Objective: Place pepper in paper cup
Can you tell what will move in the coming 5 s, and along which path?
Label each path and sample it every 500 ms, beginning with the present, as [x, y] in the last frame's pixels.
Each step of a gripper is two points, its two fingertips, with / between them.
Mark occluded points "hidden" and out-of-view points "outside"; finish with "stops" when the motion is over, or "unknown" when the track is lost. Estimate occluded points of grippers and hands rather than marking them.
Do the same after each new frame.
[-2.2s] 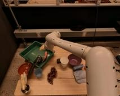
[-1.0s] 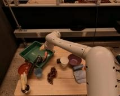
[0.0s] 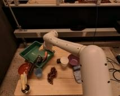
red chili pepper: [45, 56] [45, 56] [45, 56] [45, 56] [46, 56] [46, 56] [45, 57] [45, 57] [45, 54] [45, 50] [46, 47]
robot's right gripper: [50, 51]/[39, 50] [50, 52]/[39, 52] [49, 51]/[38, 52] [50, 51]/[39, 52] [49, 53]/[41, 53] [48, 54]/[40, 54] [48, 54]/[40, 54] [46, 55]/[41, 55] [46, 55]/[41, 55] [46, 52]/[41, 52] [46, 44]/[44, 44]

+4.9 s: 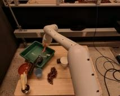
red chili pepper: [45, 48] [53, 45] [57, 48] [59, 47] [62, 46] [64, 48] [65, 53] [64, 55] [65, 57] [65, 55] [66, 53]
robot's right gripper: [45, 45]/[43, 45] [52, 43]/[51, 43] [56, 46]/[56, 46] [56, 46]/[55, 46] [59, 45]/[58, 45] [65, 44]/[65, 44] [64, 51]/[64, 52] [64, 53]/[63, 54] [65, 55]/[65, 55] [64, 52]/[64, 53] [66, 51]/[65, 51]

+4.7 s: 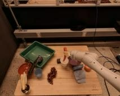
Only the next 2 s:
robot's right gripper: [65, 52]/[64, 52] [66, 50]/[65, 51] [66, 50]/[65, 51] [66, 51]/[64, 51] [67, 50]/[63, 52]

